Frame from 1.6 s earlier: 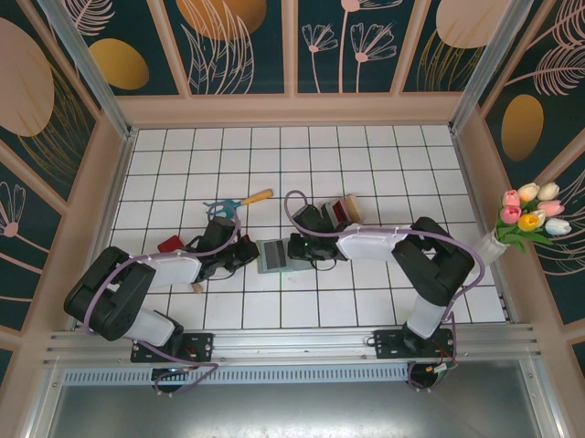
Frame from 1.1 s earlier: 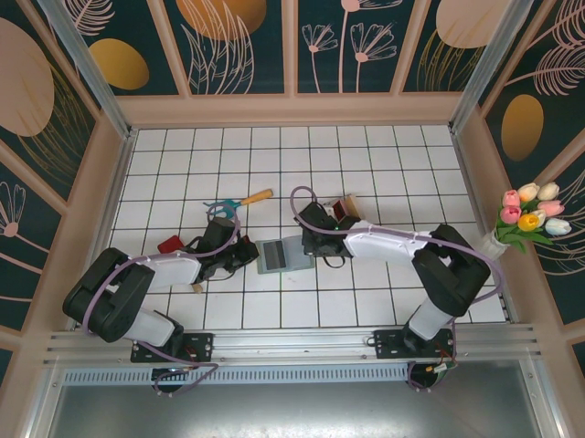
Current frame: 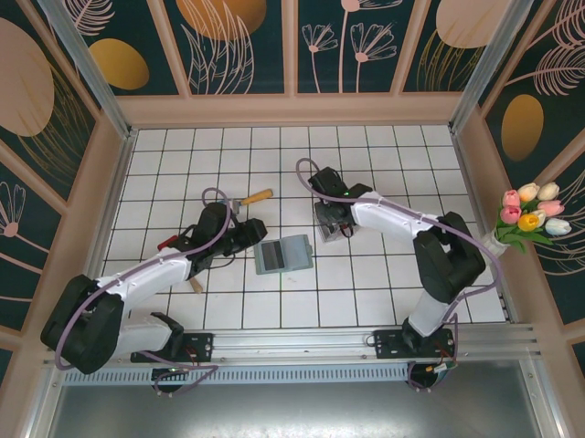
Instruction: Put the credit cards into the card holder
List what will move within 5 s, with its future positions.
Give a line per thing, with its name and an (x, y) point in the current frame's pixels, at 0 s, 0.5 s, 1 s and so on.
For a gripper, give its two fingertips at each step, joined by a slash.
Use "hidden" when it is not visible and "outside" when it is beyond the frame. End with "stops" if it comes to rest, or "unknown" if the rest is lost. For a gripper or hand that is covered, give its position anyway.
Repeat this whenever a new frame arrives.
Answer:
robot's right gripper: (327, 214)/(338, 212) (328, 216)/(337, 212) (332, 212)/(338, 210) (336, 209)/(338, 208) (331, 212)/(340, 209) (335, 211)/(341, 209) (339, 209)/(341, 208) (333, 214)/(342, 210) (337, 211)/(341, 209) stops

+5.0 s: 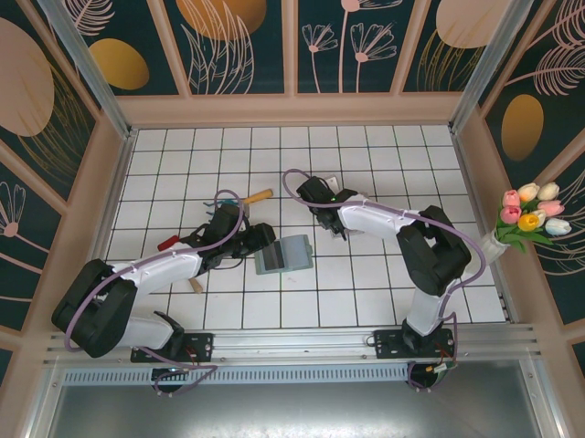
black credit card: hidden hidden hidden hidden hidden hidden hidden hidden (311, 197) (292, 202) (278, 218)
clear box of cards: (343, 216) (346, 215) (348, 214) (349, 214) (349, 214) (351, 214) stops
robot's left gripper: (259, 242)/(273, 235) (259, 242)/(273, 235) (259, 242)/(273, 235) (260, 243)/(274, 237) (260, 243)/(274, 237) (260, 243)/(274, 237) (260, 243)/(274, 237) (261, 241)/(275, 234) (273, 216)/(282, 208) (282, 203)/(284, 199) (274, 211)/(275, 211)
robot's right gripper: (340, 210)/(344, 209) (342, 210)/(343, 209) (344, 208)/(347, 207) (347, 207)/(349, 207) (346, 207)/(349, 207) (348, 207)/(351, 206) (350, 205)/(351, 205) (345, 198)/(346, 197) (314, 197)/(314, 197) (302, 197)/(302, 197) (306, 206)/(311, 210)

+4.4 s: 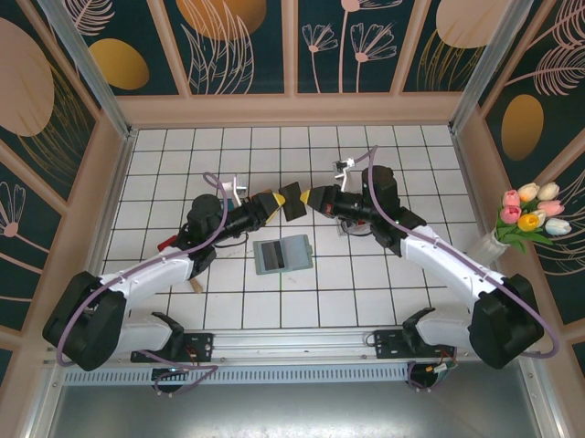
black credit card: (292, 202) (281, 214) (276, 232) (277, 246) (280, 253) (282, 252) (283, 252) (283, 252) (281, 253) (279, 254) (286, 253)
robot's left gripper: (281, 204)/(283, 199) (279, 206)/(280, 206) (266, 240)/(266, 239) (271, 244)/(272, 243) (274, 251)/(275, 251) (279, 249)/(280, 249) (278, 252)/(278, 252) (280, 251)/(280, 251) (278, 251)/(278, 251) (274, 252)/(274, 252) (280, 251)/(281, 251)
robot's right gripper: (303, 197)/(303, 197) (304, 202)/(308, 204) (309, 239)/(318, 243) (311, 246)/(318, 249) (310, 248)/(315, 250) stops

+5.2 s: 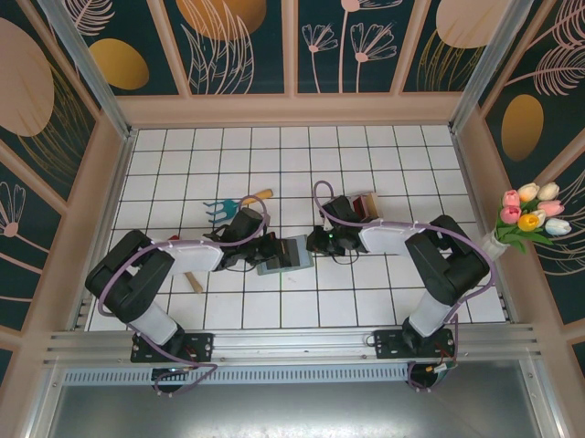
clear box of cards: (356, 214) (356, 214) (356, 214) (356, 214) (356, 214) (356, 214) (356, 214) (356, 214) (354, 214) (332, 214) (327, 214)
robot's left gripper: (282, 251)/(282, 251) (283, 252)/(289, 249) (287, 254)/(295, 251) (285, 254)/(295, 251) (273, 254)/(284, 251) (267, 254)/(277, 250) (265, 252)/(278, 249) (286, 230)/(300, 227) stops
robot's right gripper: (309, 247)/(313, 248) (309, 246)/(312, 247) (309, 247)/(310, 248) (309, 247)/(313, 248) (307, 236)/(309, 236) (300, 251)/(302, 251) (325, 212)/(335, 213) (357, 205)/(368, 204) (361, 210)/(366, 210) (333, 210)/(339, 210) (326, 211)/(337, 208)

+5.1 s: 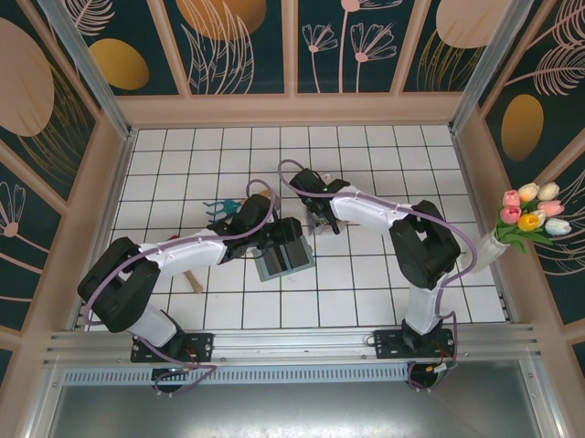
red credit card: hidden hidden hidden hidden hidden hidden (299, 203) (293, 200) (294, 198) (297, 215) (302, 229)
robot's left gripper: (286, 234)/(300, 230) (285, 233)/(299, 229) (285, 233)/(299, 229) (284, 233)/(299, 229) (284, 233)/(299, 229) (284, 232)/(299, 228) (277, 222)/(288, 213) (288, 208)/(291, 204) (288, 204)/(289, 204) (282, 217)/(289, 209) (246, 258)/(264, 246)
robot's right gripper: (327, 211)/(337, 208) (328, 211)/(338, 208) (332, 209)/(337, 207) (334, 207)/(338, 206) (336, 203)/(339, 202) (331, 199)/(332, 199) (313, 196)/(313, 196) (299, 197)/(300, 197) (300, 195)/(303, 197) (305, 200)/(305, 200) (309, 236)/(309, 236)

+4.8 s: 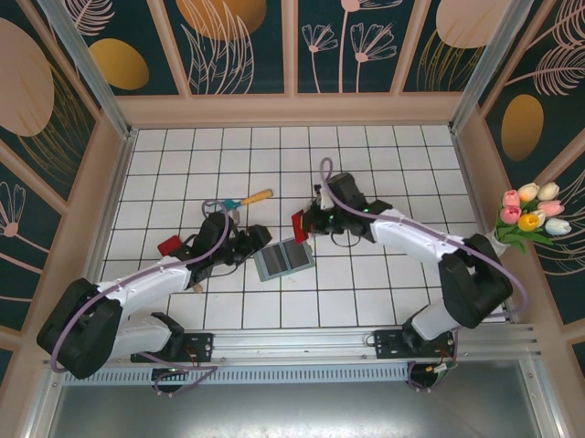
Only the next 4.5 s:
red credit card: (300, 227) (304, 232) (309, 238) (313, 242) (313, 241) (313, 241) (308, 239) (303, 237) stops
robot's left gripper: (255, 247)/(270, 236) (244, 263)/(262, 251) (253, 263)/(269, 254) (260, 259)/(269, 253) (266, 247)/(271, 244) (269, 246)/(269, 246) (267, 245)/(267, 245) (250, 254)/(264, 245) (261, 252)/(272, 244) (266, 247)/(271, 244)
robot's right gripper: (303, 223)/(304, 223) (316, 236)/(316, 236) (313, 237)/(314, 237) (313, 237)/(313, 237) (313, 236)/(313, 236) (313, 236)/(313, 236) (315, 220)/(315, 220) (304, 231)/(304, 231) stops

